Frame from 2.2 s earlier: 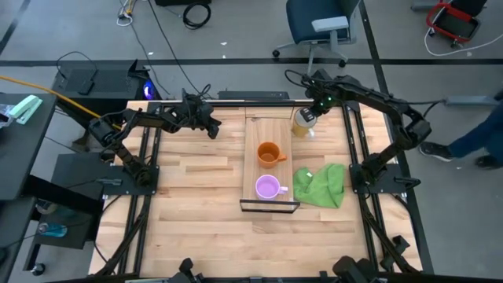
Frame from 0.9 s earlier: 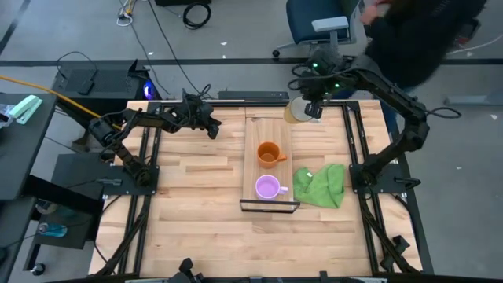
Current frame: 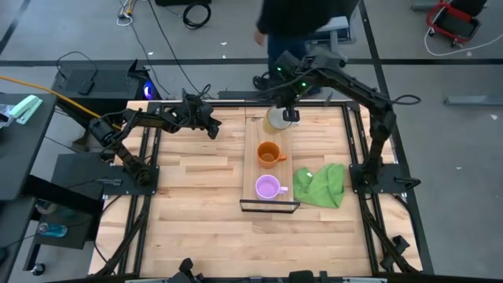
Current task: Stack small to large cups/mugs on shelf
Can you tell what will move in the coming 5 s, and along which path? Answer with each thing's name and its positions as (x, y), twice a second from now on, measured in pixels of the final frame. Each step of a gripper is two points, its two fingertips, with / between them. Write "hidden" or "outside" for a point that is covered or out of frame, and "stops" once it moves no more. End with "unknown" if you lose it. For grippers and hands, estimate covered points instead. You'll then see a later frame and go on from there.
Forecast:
robot's right gripper: (277, 107)/(277, 106) (271, 109)/(271, 109) (269, 113)/(269, 112) (269, 115)/(268, 115) (268, 115)/(267, 115) (268, 116)/(268, 116) (268, 115)/(268, 114) stops

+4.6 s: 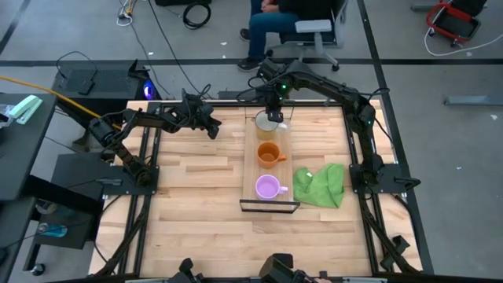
robot's left gripper: (221, 122)/(221, 122) (221, 122)/(221, 123) (221, 122)/(222, 122) (230, 125)/(231, 125) (241, 121)/(241, 121) (248, 115)/(248, 116) (253, 115)/(254, 115) (255, 119)/(256, 119) stops
robot's right gripper: (266, 114)/(266, 112) (266, 112)/(266, 109) (273, 103)/(273, 99) (288, 116)/(289, 116) (284, 131)/(284, 131) (285, 129)/(285, 129) (286, 126)/(286, 126) stops

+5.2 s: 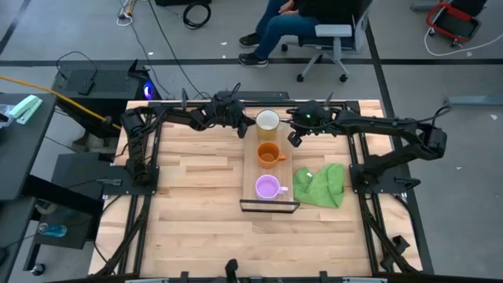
robot's left gripper: (256, 121)/(256, 122) (253, 121)/(254, 122) (240, 121)/(241, 122) (217, 133)/(217, 134) (219, 128)/(219, 129) (202, 113)/(202, 114) (192, 119)/(192, 120) (192, 135)/(192, 136) (169, 136)/(169, 137) (169, 138)/(169, 139) (179, 129)/(180, 130)
robot's right gripper: (290, 126)/(290, 126) (298, 127)/(298, 127) (304, 134)/(304, 134) (311, 146)/(311, 145) (311, 154)/(311, 154) (314, 145)/(314, 144) (313, 155)/(313, 154) (334, 176)/(333, 176) (373, 163)/(373, 162) (381, 161)/(380, 160) (360, 167)/(360, 166)

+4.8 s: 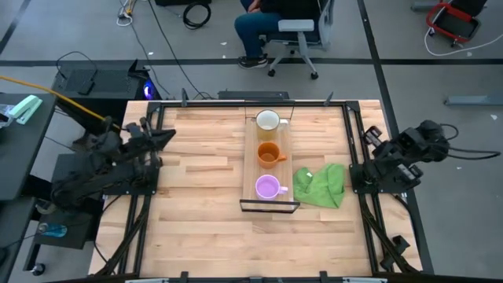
robot's left gripper: (174, 130)/(175, 131) (183, 129)/(183, 130) (185, 130)/(186, 131) (189, 132)/(189, 133) (188, 131)/(188, 132) (184, 126)/(185, 127) stops
robot's right gripper: (377, 162)/(377, 161) (339, 171)/(339, 170) (325, 172)/(324, 171) (322, 171)/(322, 170) (316, 161)/(316, 161) (314, 153)/(314, 152) (317, 137)/(317, 137) stops

